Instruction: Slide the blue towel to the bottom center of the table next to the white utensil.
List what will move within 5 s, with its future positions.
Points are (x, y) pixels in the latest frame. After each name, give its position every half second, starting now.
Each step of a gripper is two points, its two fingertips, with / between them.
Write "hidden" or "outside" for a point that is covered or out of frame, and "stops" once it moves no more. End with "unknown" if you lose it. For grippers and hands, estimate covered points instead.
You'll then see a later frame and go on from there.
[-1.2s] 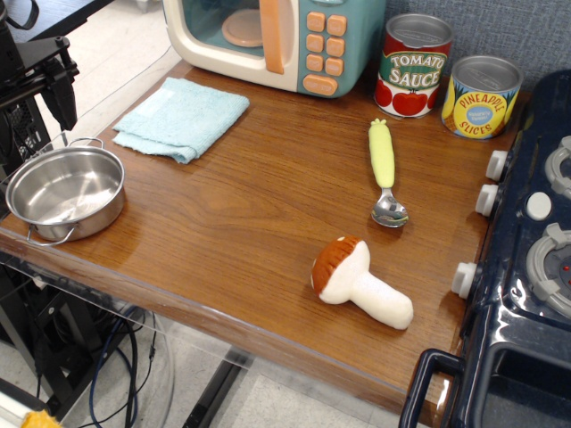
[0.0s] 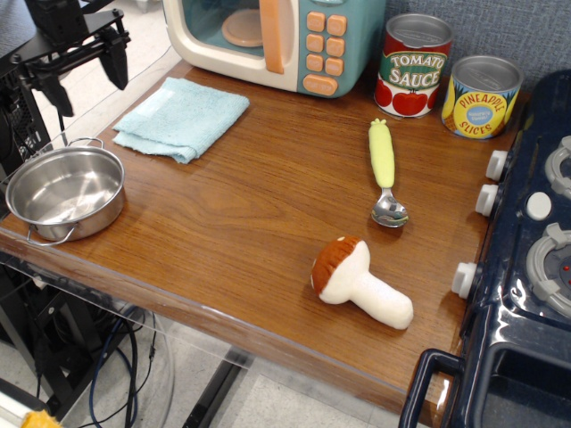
light blue folded towel: (181, 119) (181, 119) (181, 119) (183, 120) (205, 129) (253, 155) (284, 193) (256, 232) (234, 254) (230, 259) (230, 259)
black robot gripper: (69, 116)/(122, 89) (106, 118)/(156, 95) (142, 125)/(188, 103) (149, 130)/(196, 111) (171, 139)/(219, 120) (216, 162)/(268, 144) (244, 199)/(302, 182) (213, 239)/(276, 224) (189, 256)/(256, 240) (182, 230)/(254, 212) (173, 193)/(247, 173)

